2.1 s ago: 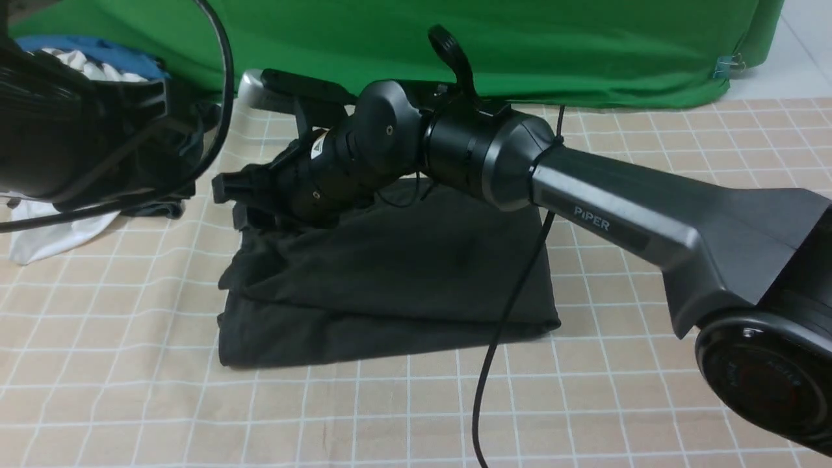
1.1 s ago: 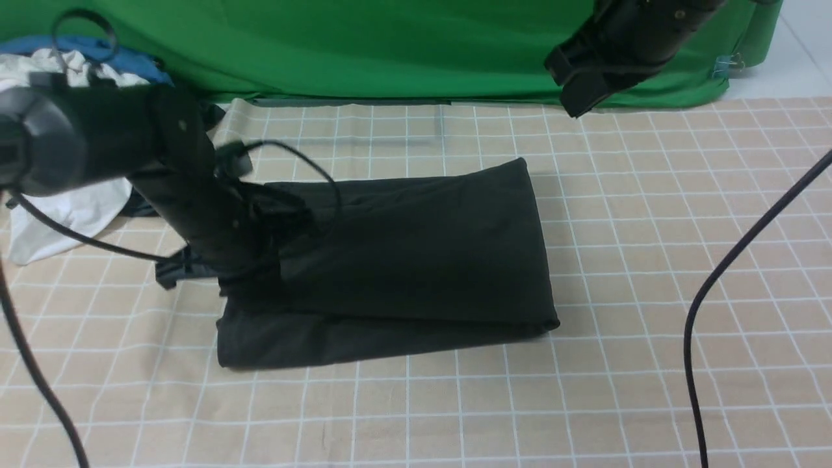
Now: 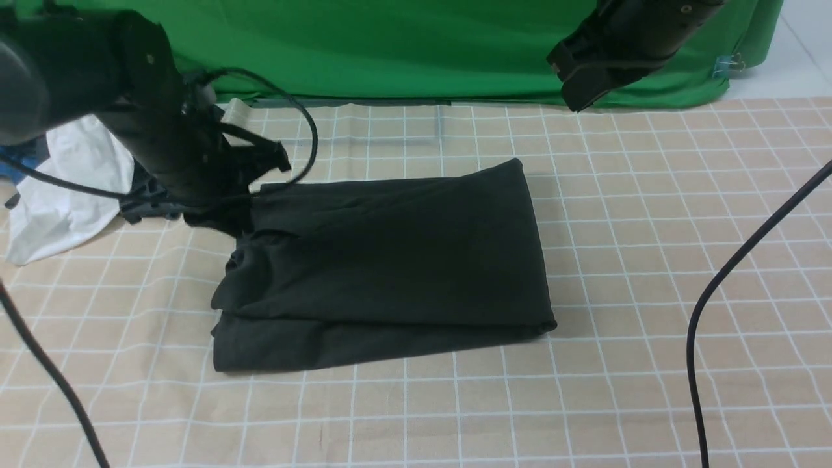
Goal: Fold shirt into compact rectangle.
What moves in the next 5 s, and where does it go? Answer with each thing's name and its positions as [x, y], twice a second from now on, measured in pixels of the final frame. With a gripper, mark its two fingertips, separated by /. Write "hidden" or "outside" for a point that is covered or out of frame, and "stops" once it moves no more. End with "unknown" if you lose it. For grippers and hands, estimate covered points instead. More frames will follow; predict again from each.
robot's left gripper: [239, 226]/[245, 224] [234, 269]/[270, 261] [240, 239]/[245, 238] [239, 207]/[243, 207] [226, 235]/[252, 232] [233, 187]/[242, 185] [268, 286]/[269, 286] [265, 299]/[267, 299] [234, 254]/[235, 254] [23, 176]/[25, 175] outside
robot's right gripper: [569, 97]/[572, 96] [567, 95]/[571, 93] [567, 95]/[571, 93] [567, 94]/[571, 93] [567, 93]/[570, 92] [570, 111]/[573, 110] [540, 255]/[543, 254] [549, 322]/[552, 320] [613, 249]/[616, 247] outside outside

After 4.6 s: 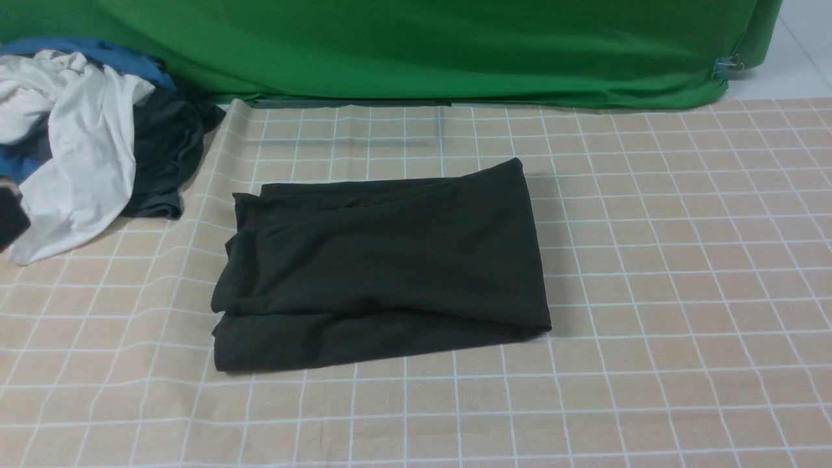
robot's left gripper: outside outside outside outside outside outside [27, 399]/[28, 399] stops

